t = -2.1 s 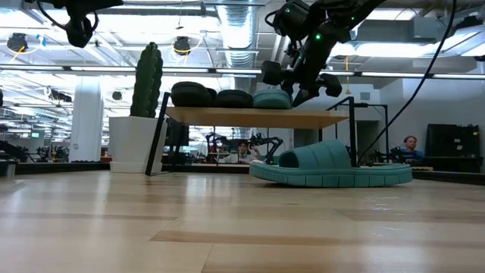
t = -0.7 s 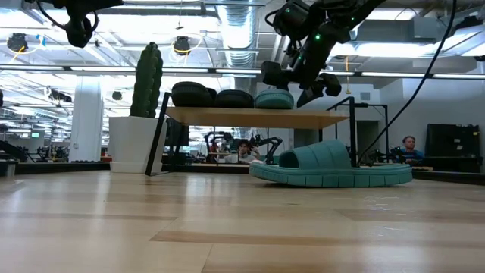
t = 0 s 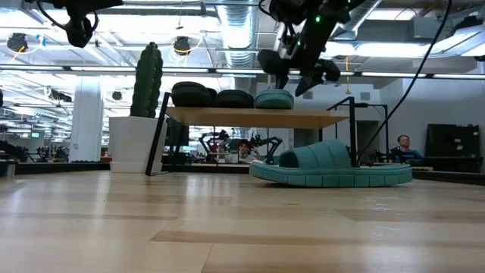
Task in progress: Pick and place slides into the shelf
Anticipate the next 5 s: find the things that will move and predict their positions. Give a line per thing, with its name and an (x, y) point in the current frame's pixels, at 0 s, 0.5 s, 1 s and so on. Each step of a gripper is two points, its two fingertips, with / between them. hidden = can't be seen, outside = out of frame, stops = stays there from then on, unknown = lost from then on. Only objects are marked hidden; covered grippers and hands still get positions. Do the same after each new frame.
teal slide sandal: (330, 167) (330, 167) (330, 167) (330, 167) (326, 167) (314, 168) (303, 168) (295, 169) stops
robot's right gripper: (275, 102)/(292, 104) (318, 104)/(334, 101) (370, 91)/(388, 87) (401, 152)/(425, 137) (377, 158)/(393, 148) (317, 168)/(330, 166) (255, 149)/(270, 156) (258, 144)/(263, 146) (349, 177)/(342, 172) (368, 202)/(358, 196) (364, 234)/(354, 224)

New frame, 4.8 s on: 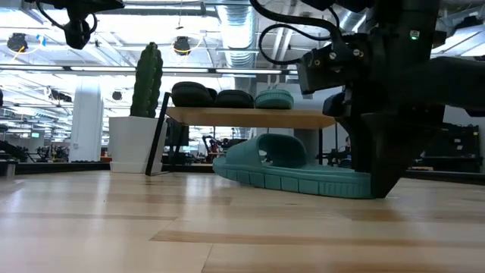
teal slide sandal: (294, 170) (298, 170) (302, 170) (341, 154) (380, 161) (349, 91) (306, 16) (279, 5) (280, 11) (289, 39) (313, 62)
robot's right gripper: (370, 235)/(359, 225) (358, 236)/(350, 226) (354, 230)/(354, 229) (380, 159)/(380, 159) (462, 210)/(462, 210) (415, 125)/(415, 125) outside outside (287, 11)/(287, 11) (292, 37)/(292, 37) (314, 62)/(314, 62)

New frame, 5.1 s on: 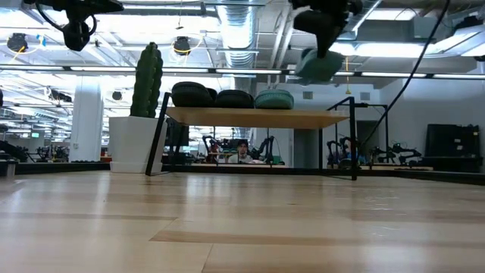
teal slide sandal: (319, 67) (320, 78) (314, 89) (312, 94) (313, 97) stops
robot's right gripper: (320, 65)/(320, 65) (332, 82)/(332, 82) (313, 88)/(313, 88) (310, 92)/(310, 92) (311, 106)/(311, 106) (312, 118)/(312, 118) (313, 111)/(313, 111) (311, 110)/(312, 109) (308, 112)/(313, 106) (307, 76)/(313, 70) (317, 66)/(317, 66)

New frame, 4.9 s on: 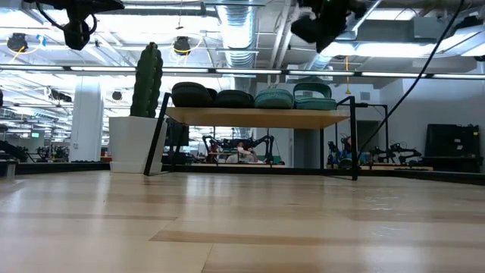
robot's left gripper: (126, 7)/(126, 7) (126, 6)/(126, 6) (127, 7)/(127, 7) (128, 7)/(128, 7) outside outside outside outside outside outside (127, 11)/(127, 11)
robot's right gripper: (318, 61)/(318, 61) (312, 76)/(312, 76) (294, 58)/(294, 58) (301, 91)/(301, 91) (300, 90)/(300, 90) (299, 110)/(299, 110) (292, 118)/(292, 118) (292, 87)/(292, 87) (293, 5)/(293, 5) (295, 28)/(295, 28) (311, 59)/(311, 59)

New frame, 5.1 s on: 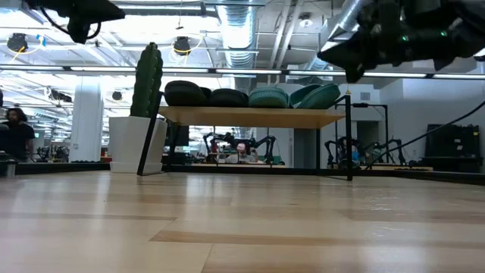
robot's left gripper: (126, 16)/(126, 16) (130, 18)/(130, 18) (118, 16)/(118, 16) (132, 69)/(132, 69) (132, 77)/(132, 77) stops
robot's right gripper: (314, 66)/(314, 66) (325, 83)/(325, 83) (351, 94)/(351, 94) (363, 100)/(363, 100) (359, 119)/(359, 119) (358, 117)/(358, 117) (358, 117)/(358, 117) (353, 114)/(353, 114) stops

